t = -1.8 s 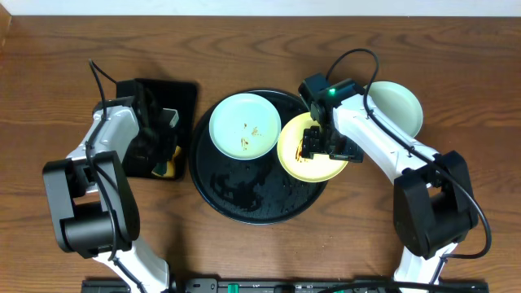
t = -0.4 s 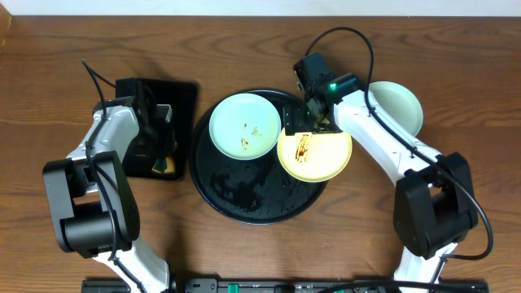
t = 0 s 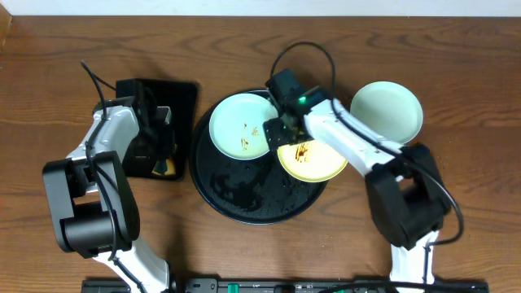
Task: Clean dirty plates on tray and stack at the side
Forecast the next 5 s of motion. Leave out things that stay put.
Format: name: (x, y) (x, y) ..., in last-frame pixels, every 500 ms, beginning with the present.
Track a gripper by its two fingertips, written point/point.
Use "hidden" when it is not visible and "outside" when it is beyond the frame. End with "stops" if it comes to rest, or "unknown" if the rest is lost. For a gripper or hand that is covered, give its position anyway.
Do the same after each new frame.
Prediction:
mint plate with food stains: (245, 126) (245, 126) (245, 126) (245, 126) (237, 134) (238, 135) stops
yellow and green sponge: (165, 160) (165, 160) (165, 160) (165, 160) (165, 162) (166, 164) (188, 151) (210, 137) (230, 127) (242, 132) (260, 142)
robot's left gripper: (164, 156)/(165, 156) (163, 156)/(165, 156) (163, 156)/(165, 156) (163, 156)/(165, 156) (164, 158)/(165, 158) (162, 158)/(164, 157) (193, 140)/(195, 139) (219, 134)/(220, 133) (225, 117)/(226, 117) (232, 123)/(233, 122) (262, 135)/(262, 135)
robot's right gripper: (271, 140)/(297, 134) (266, 144)/(290, 137) (263, 124)/(285, 116) (267, 128)/(280, 123) (271, 125)/(271, 125) (272, 126)/(272, 126) (272, 126)/(272, 126) (273, 126)/(273, 126) (273, 127)/(273, 127) stops

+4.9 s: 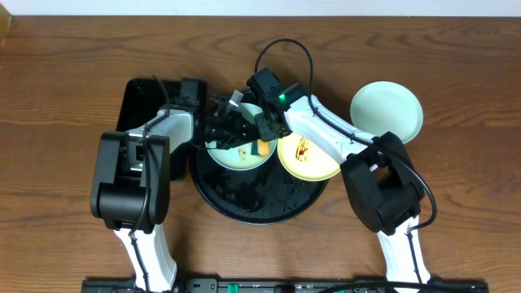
mint plate with food stains: (241, 137) (242, 137) (241, 137) (238, 138) (236, 138) (237, 137) (238, 137) (238, 137) (235, 140) (226, 144) (238, 146)
yellow plate with sauce: (311, 146) (311, 146) (310, 146) (308, 145) (308, 144) (309, 147) (309, 148) (309, 148) (307, 142) (300, 139) (309, 145)
yellow and green sponge: (260, 142) (259, 143) (253, 148) (233, 150) (218, 146) (241, 140) (238, 137) (227, 136) (215, 145) (200, 151) (169, 143)
round black tray: (260, 156) (260, 156) (259, 156) (257, 156) (256, 156) (257, 156) (257, 156) (257, 156) (256, 156) (249, 158) (243, 159)
rectangular black tray: (155, 129) (155, 129) (155, 129) (151, 129) (142, 129) (140, 129) (140, 129) (140, 129) (140, 129) (136, 128) (125, 126)
robot's left gripper: (260, 135)/(261, 134) (257, 136)/(258, 135) (251, 144)/(252, 143) (236, 152)/(237, 151) (206, 143)/(207, 142) (238, 134)/(240, 133) (254, 129)/(255, 129) (226, 128)/(227, 127) (207, 146)/(208, 145) (187, 152)/(188, 152) (162, 136)/(164, 136)
robot's right gripper: (276, 130)/(276, 130) (276, 130)/(276, 130) (277, 131)/(277, 131) (273, 132)/(273, 132) (273, 133)/(273, 133) (274, 133)/(274, 133) (275, 133)/(275, 133) (275, 133)/(275, 133) (273, 133)/(273, 133) (260, 138)/(260, 138) (272, 133)/(272, 133)

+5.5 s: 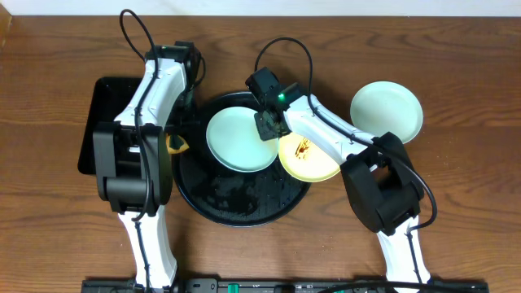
mint plate with food stains: (243, 139) (240, 144) (232, 147) (227, 146) (227, 142) (241, 135) (249, 131) (249, 131) (248, 133) (244, 138) (241, 143)
yellow plate with sauce: (313, 147) (324, 165) (339, 171) (342, 173) (342, 174) (341, 176) stops
yellow and green sponge: (176, 142) (172, 142) (156, 144) (153, 145) (155, 147) (158, 148) stops
robot's left gripper: (169, 133)/(170, 133) (165, 133)/(166, 133) (146, 136)/(147, 136) (144, 138)/(146, 138) (146, 141)/(148, 140) (150, 142)/(155, 141) (149, 141)/(159, 139) stops
robot's right gripper: (275, 128)/(275, 128) (266, 131)/(280, 128) (251, 137)/(266, 134) (259, 139)/(264, 139) (265, 135)/(265, 135) (295, 91)/(295, 91) (286, 122)/(310, 123) (259, 156)/(281, 158) (252, 158)/(277, 163) (261, 153)/(277, 158) (275, 150)/(275, 150)

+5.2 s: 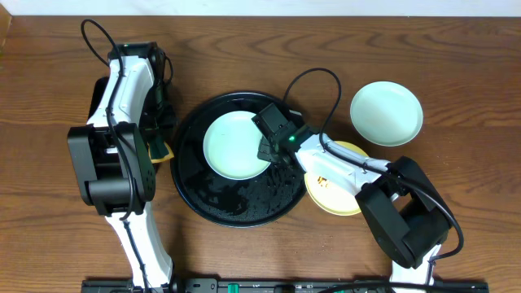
mint plate with food stains: (239, 145) (258, 127) (272, 116) (275, 113) (275, 112) (274, 77) (277, 73) (281, 75) (344, 99) (360, 108) (363, 112)
yellow and green sponge: (160, 149) (160, 149) (160, 149) (160, 149) (131, 141) (124, 136) stops
robot's left gripper: (146, 143)/(159, 141) (146, 143)/(159, 141) (145, 143)/(160, 140) (155, 140)/(159, 139) (124, 131)/(125, 130) (115, 126)/(117, 126) stops
robot's right gripper: (276, 150)/(276, 150) (294, 116)/(294, 116) (303, 99)/(303, 99) (299, 90)/(299, 90) (298, 90)/(298, 90) (285, 61)/(285, 61) (286, 56)/(286, 56) (290, 59)/(290, 59) (367, 70)/(367, 70) (393, 95)/(393, 95) (390, 111)/(390, 111)

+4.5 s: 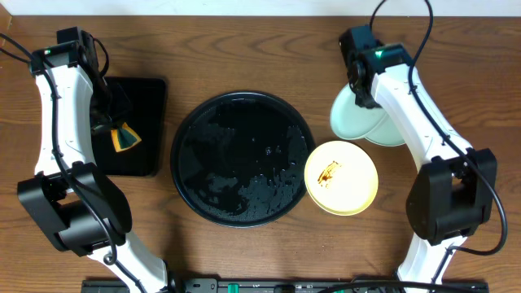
mint plate with food stains: (361, 108) (363, 112) (366, 115) (372, 116) (378, 117) (383, 117) stops
yellow plate with sauce: (341, 178) (342, 182) (343, 186) (343, 186) (343, 186) (343, 186) (343, 186) (343, 186) (343, 186) (350, 187) (352, 189)
robot's right gripper: (393, 98)/(393, 98) (390, 112)/(390, 112) (419, 122)/(419, 122) (389, 117)/(404, 121) (380, 132)/(384, 133) (380, 132)/(392, 136) (364, 115)/(386, 117) (335, 151)/(360, 149) (350, 190)/(375, 190) (347, 209)/(373, 215) (346, 211)/(365, 217)

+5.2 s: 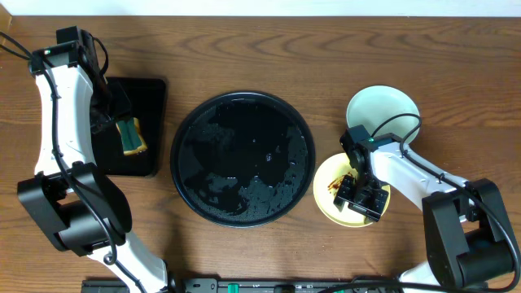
yellow plate with sauce: (352, 190) (352, 190) (352, 190) (352, 190) (346, 190) (345, 185) (354, 165) (352, 145) (306, 150) (281, 159) (285, 172)
yellow and green sponge: (131, 136) (131, 136) (131, 136) (131, 136) (131, 136) (131, 136) (131, 136) (131, 136) (131, 136) (120, 135) (112, 134)
round black tray: (243, 159) (243, 159) (243, 159) (243, 159) (239, 157) (237, 156) (237, 156) (237, 156) (237, 156) (220, 155) (207, 155)
rectangular black tray: (125, 126) (125, 126) (125, 126) (125, 126) (125, 126) (125, 126) (125, 126) (125, 126) (125, 126) (115, 124) (107, 123)
robot's left gripper: (108, 129)/(123, 122) (108, 128)/(123, 121) (108, 127)/(123, 120) (108, 127)/(123, 121) (108, 127)/(123, 121) (109, 127)/(124, 121) (119, 124)/(132, 119) (119, 123)/(132, 118) (116, 124)/(130, 119) (114, 128)/(127, 123) (114, 130)/(128, 125)
robot's right gripper: (343, 211)/(364, 221) (355, 184)/(382, 193) (378, 187)/(404, 200) (368, 215)/(381, 223) (372, 209)/(372, 209) (375, 206)/(375, 206) (391, 175)/(391, 175) (389, 153)/(389, 153) (344, 153)/(344, 153) (301, 162)/(301, 162) (293, 149)/(293, 149)

